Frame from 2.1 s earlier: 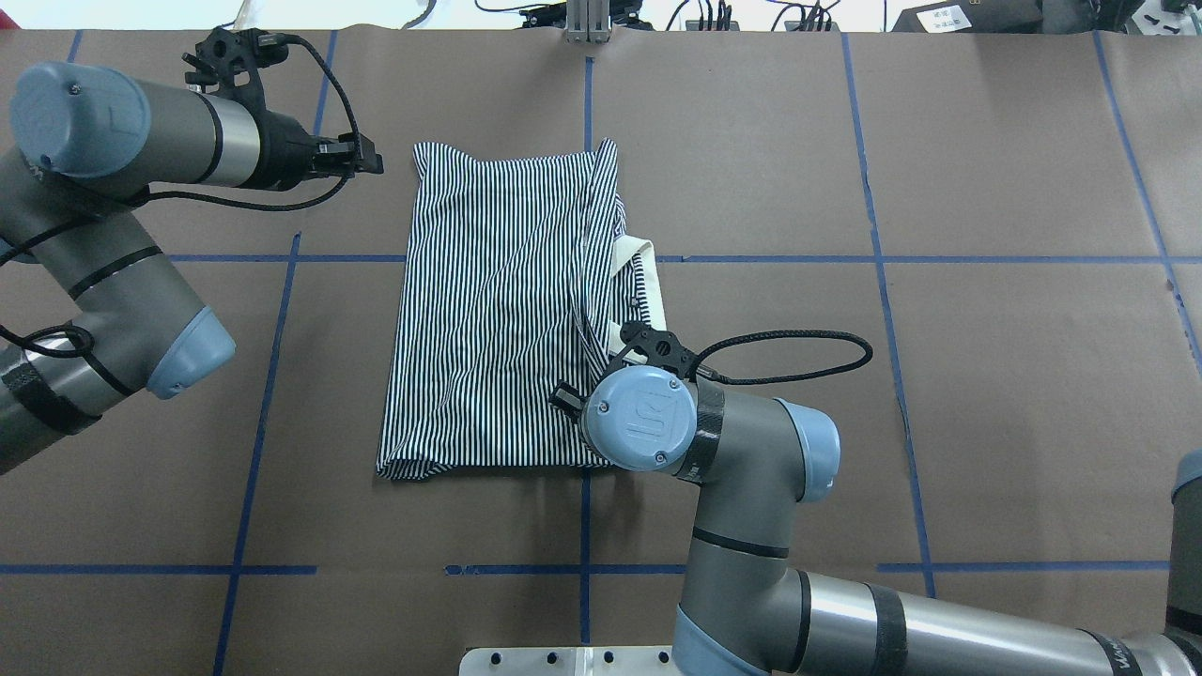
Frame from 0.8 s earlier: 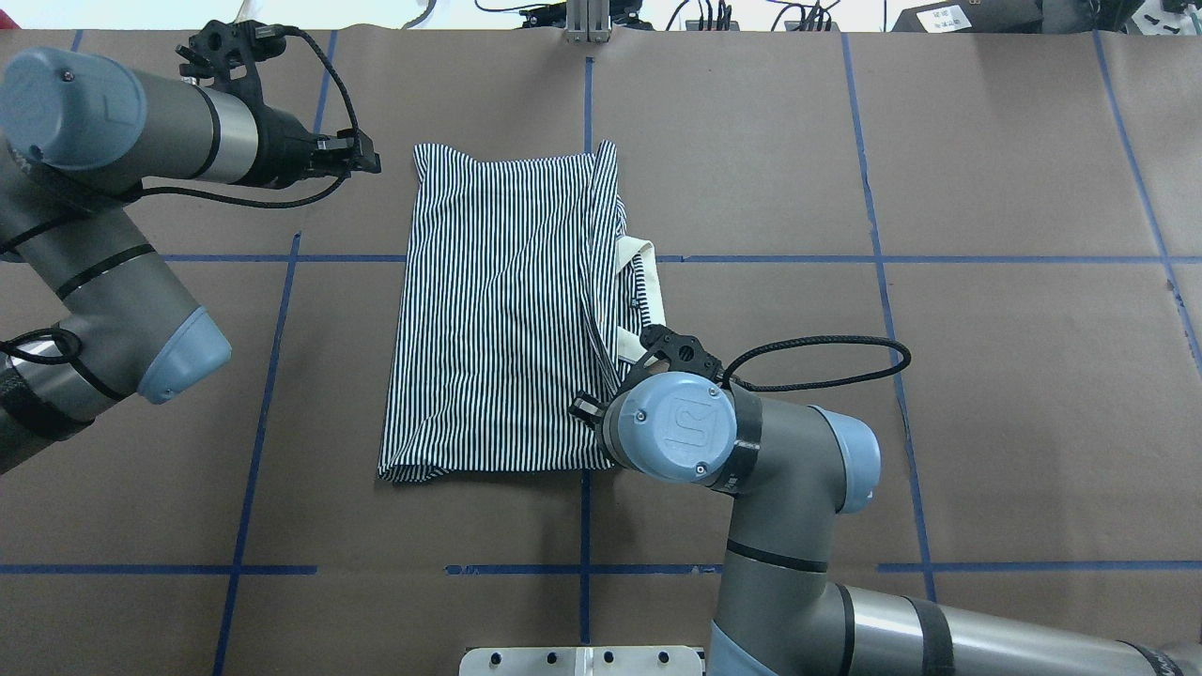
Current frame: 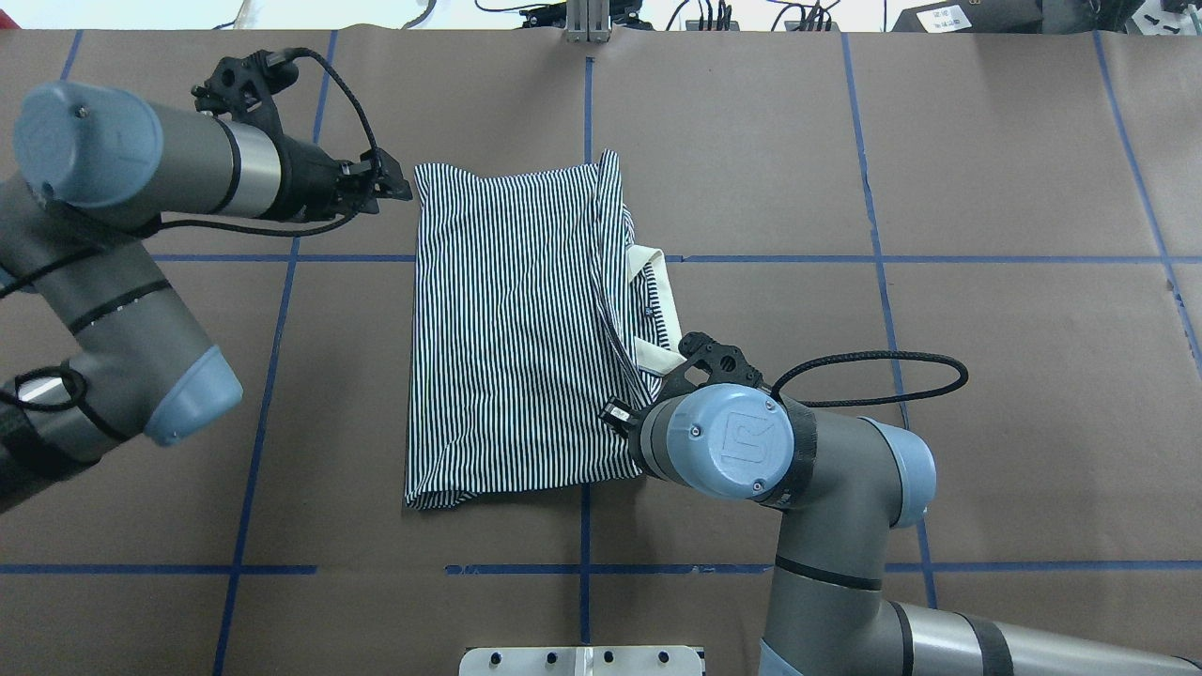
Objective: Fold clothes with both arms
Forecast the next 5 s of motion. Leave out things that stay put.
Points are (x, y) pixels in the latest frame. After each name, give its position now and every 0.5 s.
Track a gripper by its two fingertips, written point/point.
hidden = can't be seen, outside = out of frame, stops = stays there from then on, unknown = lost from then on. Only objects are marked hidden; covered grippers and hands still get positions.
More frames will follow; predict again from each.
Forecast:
black-and-white striped shirt: (530, 334) (532, 338) (535, 341) (535, 342) (535, 342) (535, 342) (544, 351) (559, 351) (560, 306) (554, 287) (553, 283)
robot's left gripper: (380, 206)/(409, 194) (415, 387)/(450, 368) (405, 464)/(444, 445) (407, 487)/(446, 470) (417, 507)/(451, 492) (434, 501)/(436, 501) (440, 495)/(441, 494) (453, 443)/(455, 443) (447, 282)/(449, 281) (412, 170)/(418, 169) (381, 123)/(408, 119)
robot's right gripper: (636, 440)/(638, 440) (641, 441)/(642, 442) (648, 443)/(649, 444) (647, 444)/(648, 445) (647, 444)/(648, 445) (649, 444)/(650, 445) (664, 451)/(665, 452) (674, 396)/(676, 398) (639, 247)/(640, 249) (626, 189)/(636, 199) (624, 122)/(666, 161)

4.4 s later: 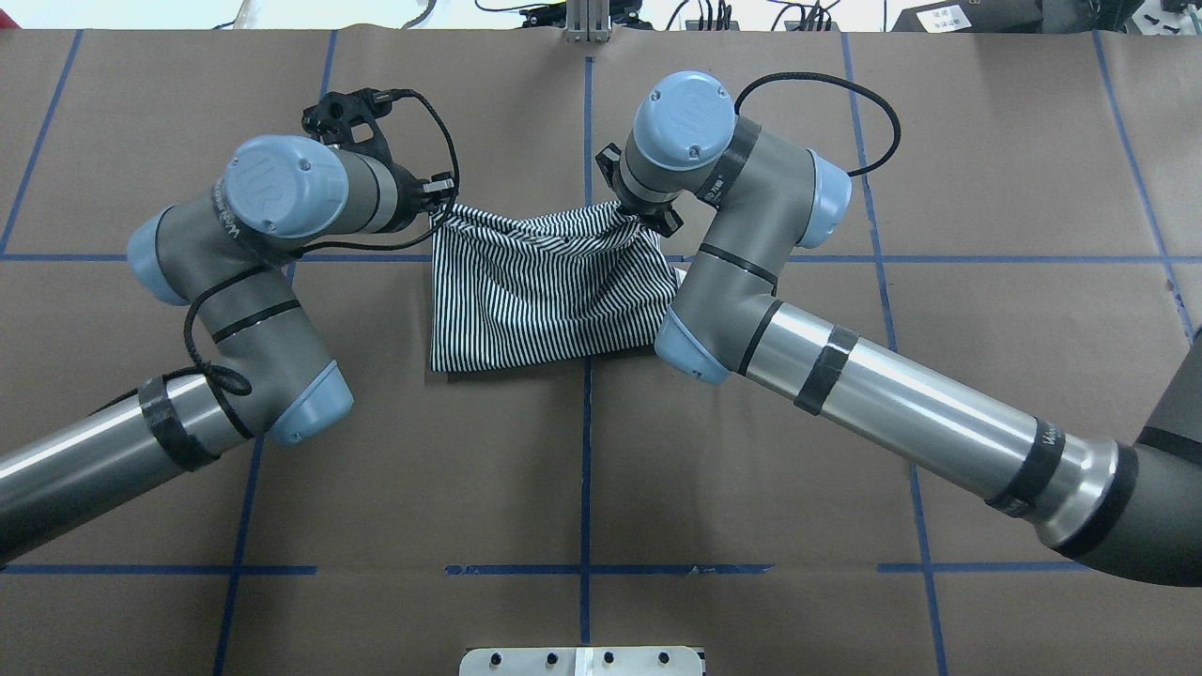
black-and-white striped shirt: (554, 287) (553, 284) (553, 281) (551, 277) (547, 269) (540, 262) stops
robot's left gripper: (429, 198)/(431, 197) (375, 123)/(402, 119) (444, 164)/(450, 163) (513, 279)/(514, 279) (521, 270)/(521, 270) (483, 188)/(483, 188) (443, 113)/(444, 113) (390, 91)/(390, 91) stops
robot's right gripper: (627, 204)/(631, 208) (625, 133)/(658, 164) (634, 126)/(684, 171) (638, 135)/(689, 180) (643, 141)/(693, 185) (642, 156)/(694, 200) (610, 197)/(661, 239) (589, 243)/(613, 261) (598, 208)/(606, 216) (586, 176)/(618, 210) (590, 179)/(622, 213)

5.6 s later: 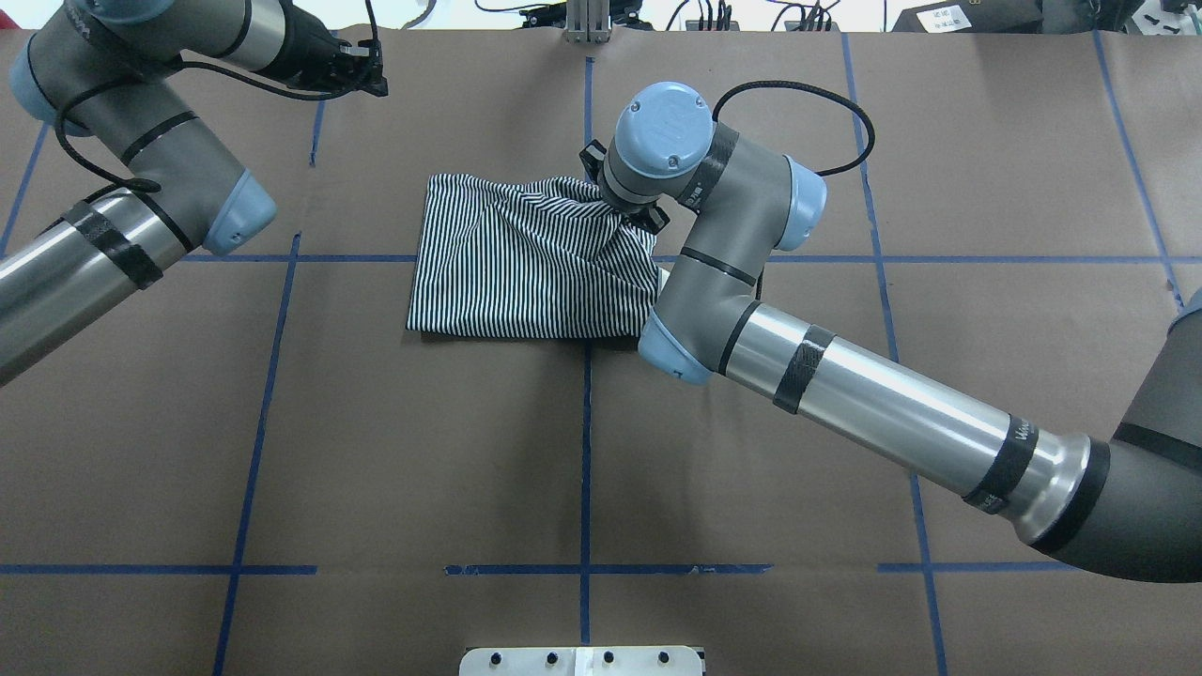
robot's left gripper: (385, 89)/(386, 89) (387, 88)/(387, 88) (390, 83)/(390, 83) (380, 90)/(381, 90) (320, 126)/(321, 126) (154, 88)/(156, 88) outside outside outside outside outside
robot's right gripper: (608, 196)/(621, 210) (621, 198)/(621, 198) (646, 177)/(646, 178) (650, 146)/(674, 167) (768, 113)/(824, 146) (1010, 81)/(1075, 94) (1195, 94)/outside outside outside outside outside

